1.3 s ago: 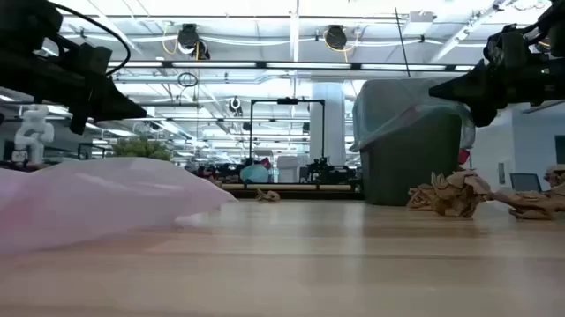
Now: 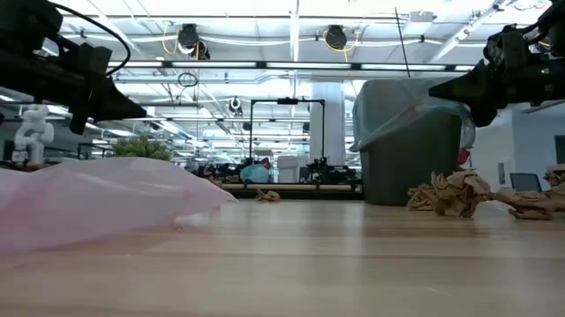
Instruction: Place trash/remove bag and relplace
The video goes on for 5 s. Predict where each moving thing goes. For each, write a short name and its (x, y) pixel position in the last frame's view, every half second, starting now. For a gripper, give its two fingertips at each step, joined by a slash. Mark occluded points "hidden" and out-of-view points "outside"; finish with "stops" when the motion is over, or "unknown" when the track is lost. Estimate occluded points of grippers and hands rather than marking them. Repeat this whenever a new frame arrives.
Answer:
large brown paper ball: (460, 194) (460, 194) (460, 194) (460, 194) (460, 194) (460, 192) (456, 182) (420, 114) (380, 32) hidden hidden
robot's right gripper: (428, 95)/(428, 95) (428, 87)/(428, 87) (438, 60)/(438, 60) (445, 46)/(445, 46) (460, 99)/(460, 99) (478, 161)/(459, 161) (472, 197)/(454, 189) (415, 111)/(414, 111) (387, 22)/(387, 22) (389, 60)/(390, 59) (391, 55)/(396, 56)

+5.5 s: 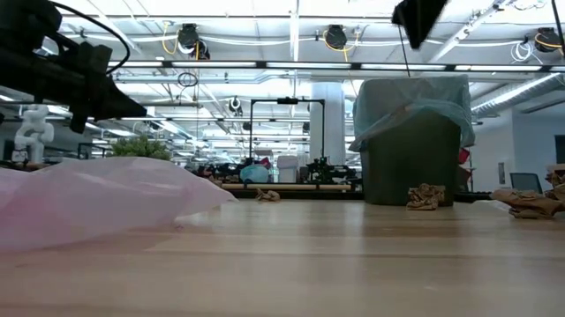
crumpled brown paper: (426, 197) (426, 197) (426, 197) (425, 195) (349, 86) (393, 51) (380, 81) hidden hidden hidden hidden
robot's left gripper: (148, 116)/(148, 116) (148, 115)/(148, 115) (149, 115)/(149, 115) (149, 116)/(149, 116) (149, 113)/(149, 113) (150, 109)/(150, 109) (150, 107)/(150, 107) (151, 98)/(151, 98) stops
robot's right gripper: (424, 47)/(418, 54) (420, 138)/(400, 134) (434, 191)/(413, 185) (422, 200)/(421, 199) (350, 95)/(350, 95) (392, 53)/(392, 53) (392, 75)/(398, 72) (392, 59)/(391, 66) (473, 84)/(462, 91) (506, 180)/(496, 171) (514, 209)/(509, 201)

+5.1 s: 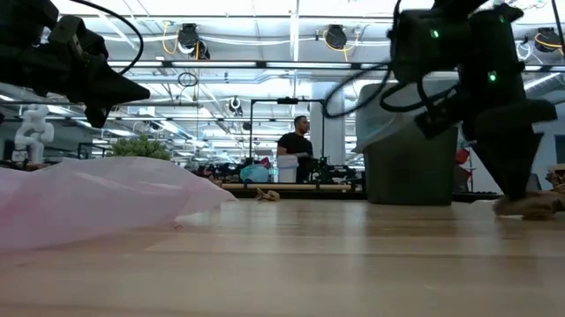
flattened brown paper wad: (529, 206) (387, 81) (396, 78) hidden hidden hidden hidden hidden hidden hidden hidden
small brown paper scrap: (267, 195) (267, 195) (267, 195) (267, 195) (267, 195) (267, 195) (266, 195) (258, 195) (252, 195) (251, 195) (255, 178)
robot's left gripper: (149, 99)/(149, 99) (149, 99)/(149, 99) (155, 72)/(155, 72) (211, 94)/(211, 94) (253, 151)/(253, 151) (256, 177)/(256, 181) (262, 189)/(261, 192) (259, 166)/(259, 166) (259, 164)/(259, 164) (251, 194)/(254, 198) (256, 175)/(256, 175)
robot's right gripper: (510, 201)/(508, 199) (385, 74)/(385, 74) (392, 57)/(393, 57) (394, 71)/(399, 67) (391, 72)/(397, 66) (390, 72)/(396, 66) (387, 73)/(393, 67) (386, 70)/(386, 70) (384, 73)/(386, 72) stops

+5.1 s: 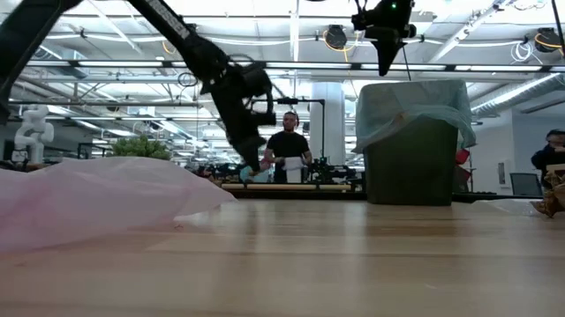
small brown paper scrap: (256, 173) (293, 94) (270, 69) (257, 63) (283, 34) (358, 39) hidden hidden hidden hidden hidden
small brown paper wad: (211, 187) (211, 187) (211, 187) (211, 187) (211, 187) (211, 187) (211, 187) (211, 187) (211, 187) (211, 187) (221, 158)
green bin with blue liner: (412, 143) (412, 143) (410, 142) (395, 137) (381, 136) stops
robot's left gripper: (259, 166)/(259, 166) (290, 88)/(290, 88) (264, 61)/(264, 61) (254, 59)/(254, 59) (282, 27)/(282, 27) (354, 34)/(354, 33) (342, 42)/(346, 37) (242, 97)/(243, 97) (208, 153)/(209, 153) (207, 188)/(212, 189) (218, 174)/(218, 174)
robot's right gripper: (382, 72)/(384, 72) (383, 80)/(383, 80) (370, 96)/(370, 96) (349, 84)/(349, 84) (347, 47)/(347, 47) outside outside outside outside outside/(364, 3) (361, 0)/(362, 5)

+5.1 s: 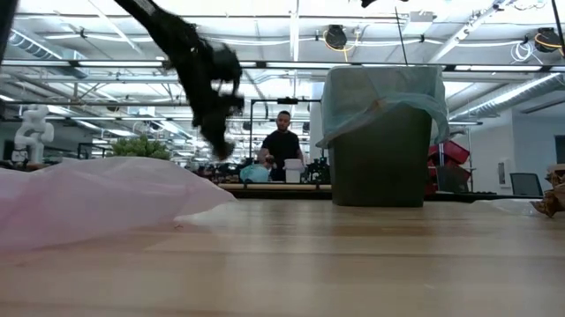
large brown paper wad: (558, 193) (558, 193) (558, 193) (558, 193) (558, 193) (558, 193) (559, 195) (559, 198) (547, 167) (473, 75) (382, 30)
robot's left gripper: (227, 152)/(227, 152) (308, 45)/(308, 45) (357, 75)/(358, 73) (345, 42)/(347, 34) (290, 69)/(290, 69) (263, 39)/(263, 39) (234, 45)/(234, 45) stops
robot's right gripper: outside/(362, 5) outside/(360, 3) outside/(359, 2) outside outside (476, 40)/(475, 43) (561, 131)/(555, 128) outside outside (453, 48)/(453, 48) (380, 27)/(380, 27)

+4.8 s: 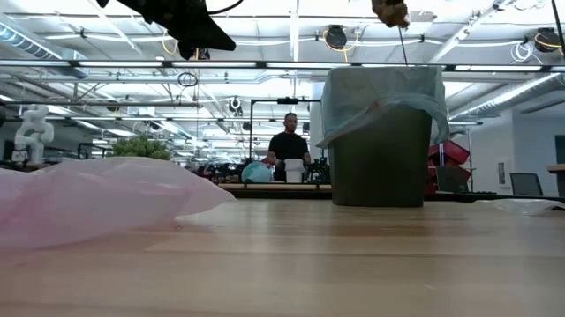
large brown paper wad: (390, 10) (369, 62) hidden hidden hidden hidden hidden hidden hidden hidden hidden
clear plastic wrapper: (521, 207) (521, 207) (521, 207) (521, 207) (521, 207) (521, 207) (518, 206) (516, 205) (515, 205) (510, 205) (448, 140)
robot's left gripper: (233, 47)/(233, 47) (233, 47)/(233, 47) (230, 53)/(230, 53) (229, 54)/(229, 54) (225, 60)/(225, 60) (225, 61)/(225, 61) (224, 61)/(224, 61) (223, 63)/(223, 63) (220, 67)/(220, 67) stops
robot's right gripper: (390, 10)/(390, 10) (370, 59)/(372, 58) (378, 60)/(380, 60) (444, 24)/(434, 34) (532, 114)/(518, 106) (562, 200)/(546, 179) (537, 215)/(532, 205) (500, 162)/(500, 162) (510, 164)/(507, 157) (524, 210)/(519, 191) (519, 194)/(519, 194)

